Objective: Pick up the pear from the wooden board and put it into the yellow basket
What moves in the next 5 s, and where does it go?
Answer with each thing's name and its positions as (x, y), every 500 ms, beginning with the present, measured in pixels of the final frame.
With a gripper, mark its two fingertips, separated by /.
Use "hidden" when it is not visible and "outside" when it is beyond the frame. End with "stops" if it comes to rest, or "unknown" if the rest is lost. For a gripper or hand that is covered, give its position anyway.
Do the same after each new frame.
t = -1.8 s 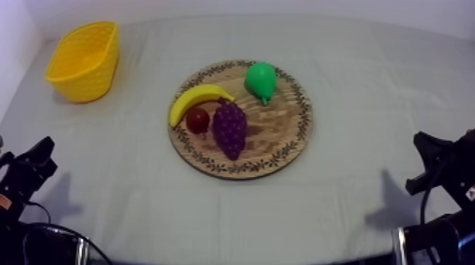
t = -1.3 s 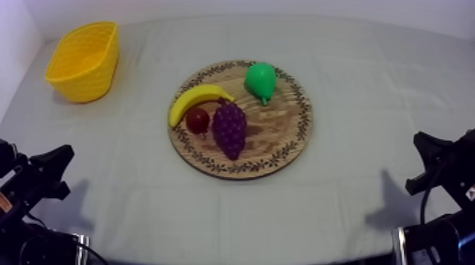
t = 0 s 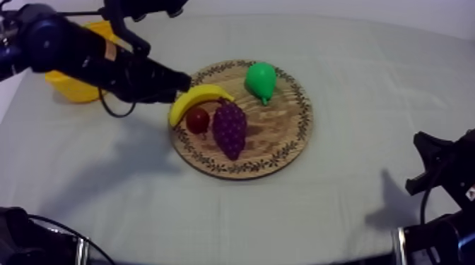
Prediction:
green pear: (260, 81) (260, 81) (260, 81) (260, 81) (260, 81) (260, 81) (260, 81) (260, 81) (261, 81) (263, 78) (268, 65)
robot's left gripper: (173, 100)/(173, 100) (213, 56)/(213, 56) (232, 39)/(232, 39) (245, 47)/(245, 47) (233, 57)/(262, 56) (224, 63)/(276, 62) (230, 70)/(277, 69) (235, 79)/(279, 79) (241, 84)/(272, 84) (243, 81)/(274, 82) (246, 63)/(281, 65)

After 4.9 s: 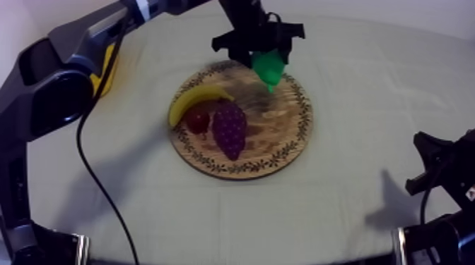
green pear: (268, 67) (247, 47) (180, 24) (100, 17) (54, 25) (64, 40) (78, 51) (83, 57) (83, 66) (81, 77) (80, 79)
robot's left gripper: (246, 67)/(280, 68) (234, 52)/(272, 53) (161, 26)/(197, 20) (78, 28)/(109, 16) (38, 36)/(65, 20) (51, 52)/(76, 39) (69, 60)/(92, 49) (68, 64)/(97, 50) (61, 54)/(96, 37) (47, 45)/(85, 25) (50, 29)/(68, 19)

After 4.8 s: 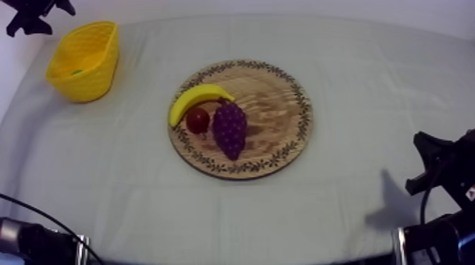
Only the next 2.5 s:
robot's left gripper: (47, 35)/(74, 20) (49, 32)/(56, 29) (43, 59)/(44, 58) (37, 101)/(37, 101) (54, 147)/(55, 147) (54, 146)/(55, 146)

